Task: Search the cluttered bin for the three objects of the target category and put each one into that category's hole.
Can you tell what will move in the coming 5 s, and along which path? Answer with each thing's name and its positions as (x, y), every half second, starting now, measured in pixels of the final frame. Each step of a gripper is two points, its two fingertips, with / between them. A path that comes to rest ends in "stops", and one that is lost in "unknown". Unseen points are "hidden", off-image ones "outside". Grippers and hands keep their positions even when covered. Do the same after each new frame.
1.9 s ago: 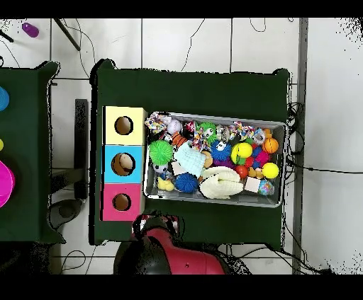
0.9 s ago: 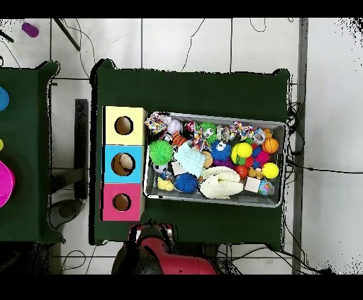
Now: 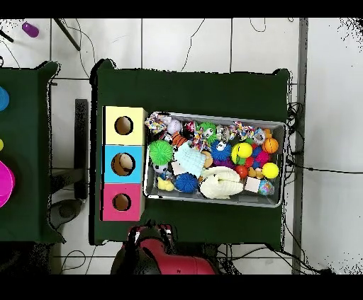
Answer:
gripper: (156, 220)/(156, 220) (155, 220)/(155, 220) (152, 221)/(152, 221) (152, 219)/(152, 219) (153, 218)/(153, 218) (153, 218)/(153, 218) (153, 219)/(153, 219) (150, 220)/(150, 220) (147, 221)/(147, 221) stops

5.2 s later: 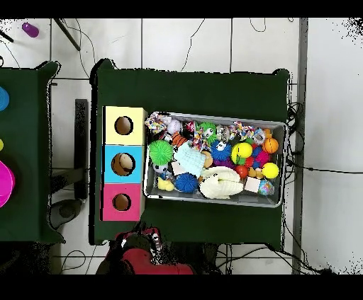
gripper: (146, 222)/(146, 222) (144, 223)/(144, 223) (144, 224)/(144, 224) (147, 221)/(147, 221) (155, 231)/(155, 231) (157, 239)/(157, 239) (157, 240)/(157, 240) (158, 242)/(158, 242) (160, 249)/(160, 249) stops

